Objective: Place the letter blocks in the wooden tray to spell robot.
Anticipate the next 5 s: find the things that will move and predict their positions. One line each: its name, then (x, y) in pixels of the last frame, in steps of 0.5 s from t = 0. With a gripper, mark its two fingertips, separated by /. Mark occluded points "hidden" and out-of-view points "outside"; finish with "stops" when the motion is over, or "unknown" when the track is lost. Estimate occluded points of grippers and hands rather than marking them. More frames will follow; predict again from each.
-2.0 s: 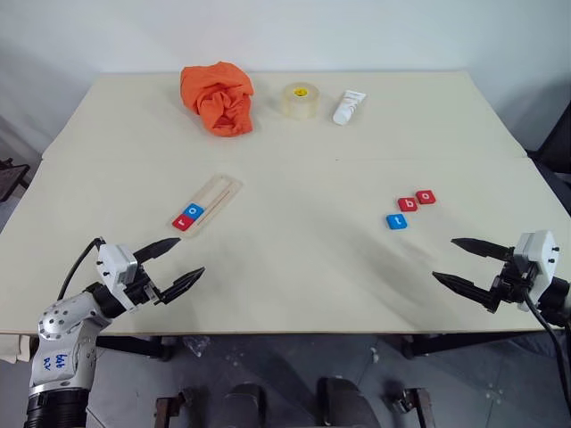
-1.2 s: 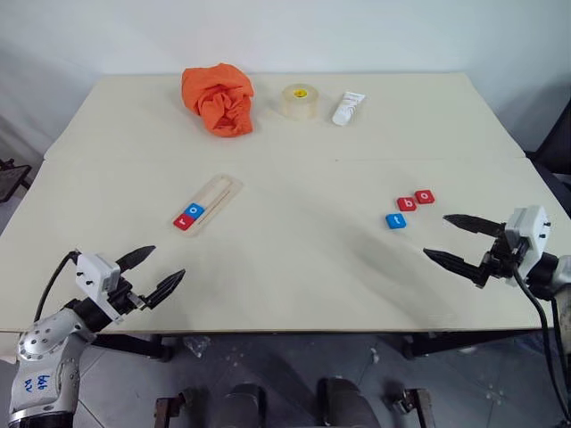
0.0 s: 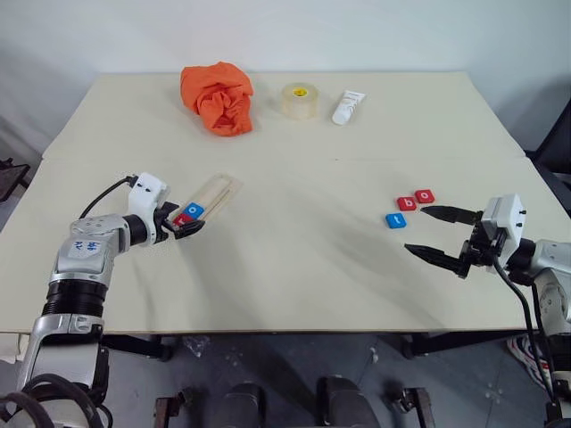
wooden tray: (205, 206) (207, 205) (217, 206) (287, 230) (329, 259) (337, 274) (342, 277) (342, 277) (340, 277) stops
red letter r block: (183, 222) (186, 220) (194, 222) (255, 236) (294, 257) (302, 269) (305, 272) (306, 272) (303, 272) stops
blue letter o block: (194, 211) (195, 210) (205, 212) (272, 231) (312, 256) (320, 270) (323, 273) (324, 273) (322, 272) (320, 272) (317, 272)
left gripper: (179, 206)/(205, 222) (182, 208)/(208, 224) (192, 211)/(215, 227) (261, 223)/(273, 250) (302, 242)/(308, 276) (310, 254)/(315, 290) (298, 244)/(304, 284) (273, 235)/(277, 278) (265, 238)/(265, 283) (266, 240)/(265, 286) (270, 243)/(268, 288)
right gripper: (420, 209)/(404, 244) (420, 210)/(403, 244) (421, 207)/(403, 241) (423, 217)/(406, 251) (442, 225)/(423, 261) (455, 231)/(435, 268) (455, 228)/(434, 262) (466, 225)/(437, 246) (485, 228)/(449, 243) (500, 229)/(459, 240) (484, 213)/(446, 223)

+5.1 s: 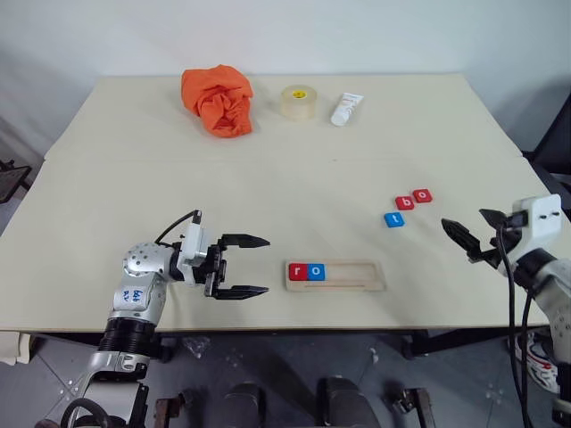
red letter b block: (405, 203) (406, 203) (406, 203) (404, 203) (401, 202) (400, 202) (405, 223) (418, 259) (421, 279) stops
left gripper: (270, 243)/(269, 289) (271, 248)/(271, 294) (268, 249)/(271, 295) (268, 246)/(272, 291) (268, 245)/(273, 291) (266, 246)/(273, 292) (265, 249)/(269, 295) (263, 254)/(261, 300) (263, 250)/(262, 295) (265, 249)/(263, 294) (268, 251)/(268, 296)
right gripper: (479, 210)/(442, 218) (439, 191)/(404, 202) (420, 188)/(385, 200) (421, 192)/(387, 203) (415, 198)/(382, 205) (410, 196)/(383, 201) (414, 219)/(395, 222) (426, 256)/(408, 259) (430, 276)/(410, 278) (425, 258)/(393, 281) (423, 252)/(419, 291)

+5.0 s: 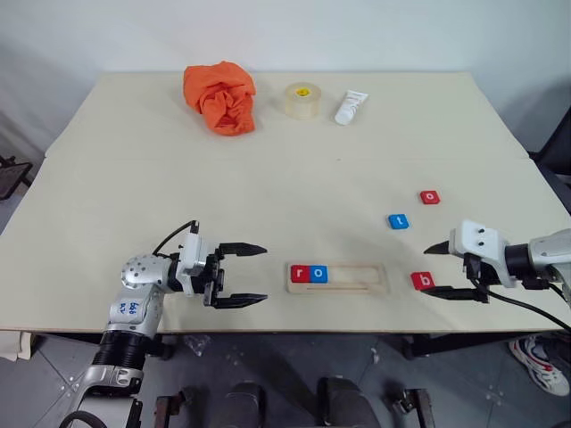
red letter b block: (423, 281) (419, 276) (402, 251) (366, 262) (339, 272) (339, 274) (341, 275) (340, 274) stops
left gripper: (268, 251)/(268, 296) (263, 252)/(266, 299) (263, 253)/(265, 300) (258, 253)/(259, 298) (254, 252)/(255, 297) (255, 250)/(256, 295) (256, 248)/(259, 293) (262, 245)/(263, 291) (262, 246)/(262, 291) (259, 247)/(259, 292) (255, 248)/(255, 293)
right gripper: (423, 252)/(419, 291) (416, 261)/(418, 291) (403, 240)/(401, 261) (366, 252)/(365, 273) (338, 260)/(339, 283) (338, 256)/(341, 288) (370, 234)/(365, 268) (466, 208)/(433, 229) (491, 230)/(456, 245) (487, 214)/(451, 227) (470, 187)/(433, 195)

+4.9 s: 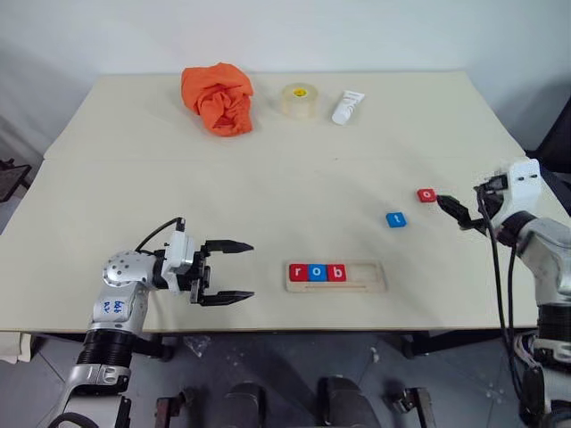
red letter o block: (426, 195) (423, 194) (420, 193) (418, 193) (429, 209) (419, 264) (413, 272) (412, 270) (417, 272) (410, 263) (391, 253)
right gripper: (474, 187)/(436, 195) (453, 186)/(419, 194) (432, 185)/(401, 193) (426, 189)/(399, 193) (438, 206)/(417, 209) (429, 260)/(409, 262) (431, 264)/(394, 269) (433, 257)/(413, 288) (414, 261)/(409, 287) (403, 252)/(400, 272) (383, 244)/(381, 262)

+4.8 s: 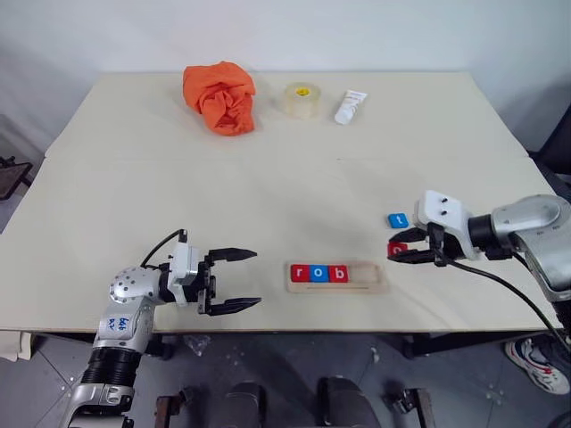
red letter o block: (397, 250) (382, 259) (366, 268) (357, 274) (358, 274) (358, 274) (360, 274) (361, 274) (356, 274) stops
right gripper: (389, 240)/(387, 258) (373, 249)/(373, 269) (357, 258)/(358, 280) (347, 258)/(349, 287) (351, 258)/(352, 282) (354, 275)/(354, 279) (347, 274)/(348, 277) (377, 270)/(377, 273) (367, 269)/(367, 272) (370, 259)/(370, 263) (416, 245)/(403, 258)

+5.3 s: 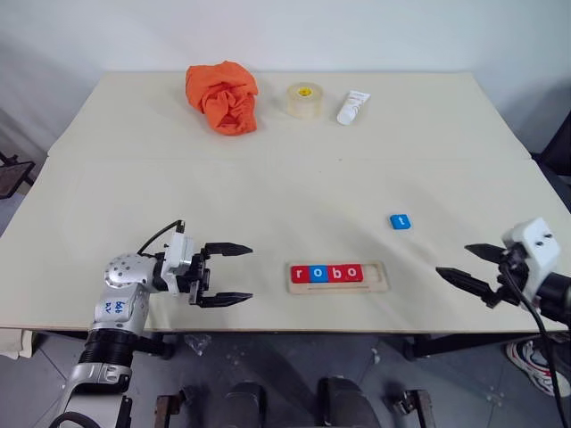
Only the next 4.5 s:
blue letter t block: (400, 221) (398, 220) (399, 220) (407, 223) (414, 255) (409, 277) (408, 280) (406, 279) (383, 269) (373, 268)
right gripper: (464, 247)/(435, 268) (445, 228)/(413, 244) (410, 212)/(377, 222) (415, 217)/(393, 223) (423, 249)/(401, 252) (425, 267)/(401, 286) (419, 265)/(408, 299) (408, 267)/(406, 292) (384, 260)/(384, 280) (373, 258)/(374, 278)

